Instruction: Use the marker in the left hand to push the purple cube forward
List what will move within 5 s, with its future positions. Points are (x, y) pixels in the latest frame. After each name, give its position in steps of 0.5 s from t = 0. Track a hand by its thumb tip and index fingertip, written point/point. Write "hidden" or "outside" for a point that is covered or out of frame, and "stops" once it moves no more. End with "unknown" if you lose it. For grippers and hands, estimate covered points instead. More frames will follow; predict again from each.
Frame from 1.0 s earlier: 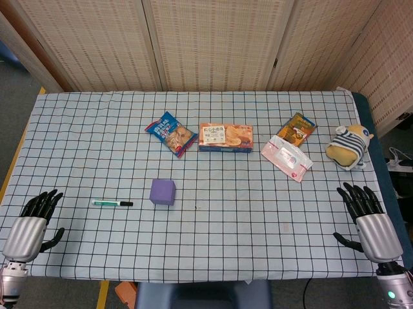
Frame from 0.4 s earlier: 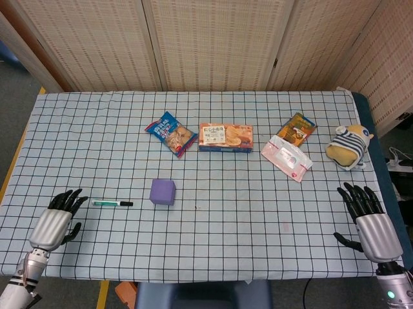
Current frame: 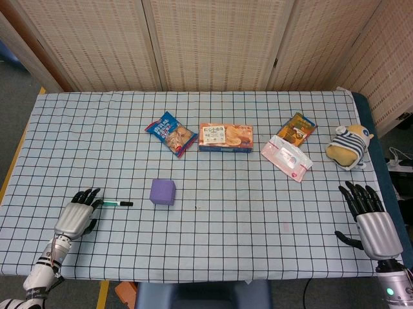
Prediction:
green and white marker with black cap: (112, 203) (114, 203) (113, 203) (113, 204) (111, 203) (112, 199) (108, 194) (106, 197) (113, 198) (127, 193) (138, 193)
left robot hand: (96, 220)/(102, 201) (106, 210)/(112, 196) (106, 207)/(110, 196) (107, 208)/(111, 198) (106, 206)/(109, 196) (106, 204)/(106, 195) (103, 200)/(103, 191) (100, 204)/(101, 195) (107, 203)/(109, 194) (120, 197)/(124, 188) (132, 196)/(136, 188)
right robot hand: (336, 232)/(339, 187) (336, 231)/(341, 185) (338, 232)/(341, 187) (337, 234)/(341, 187) (337, 235)/(341, 188) (335, 236)/(339, 190) (334, 237)/(337, 191) (334, 239)/(336, 192) (331, 240)/(331, 193) (332, 234)/(333, 186) (334, 233)/(335, 184)

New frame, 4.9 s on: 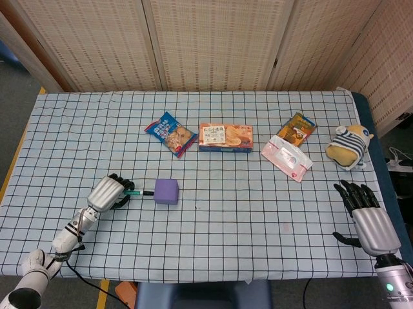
green and white marker with black cap: (135, 192) (152, 193) (167, 192) (180, 189) (188, 184) (194, 180) (195, 179) (176, 185) (125, 194) (126, 202) (126, 203)
purple cube: (166, 191) (182, 190) (195, 187) (206, 181) (212, 175) (215, 170) stops
left robot hand: (129, 196)/(133, 188) (146, 196)/(150, 188) (160, 195)/(165, 187) (173, 192)/(178, 183) (182, 187)/(187, 178) (188, 182)/(193, 173) (188, 182)/(192, 173) (167, 189)/(170, 180) (118, 199)/(121, 191) (118, 208)/(127, 182) (74, 224)/(72, 191)
right robot hand: (334, 233)/(334, 184) (335, 232)/(338, 183) (338, 232)/(341, 182) (341, 232)/(345, 182) (344, 231)/(349, 181) (347, 230)/(354, 179) (348, 230)/(355, 179) (343, 236)/(347, 185) (338, 238)/(339, 187) (338, 238)/(341, 187) (341, 236)/(345, 185)

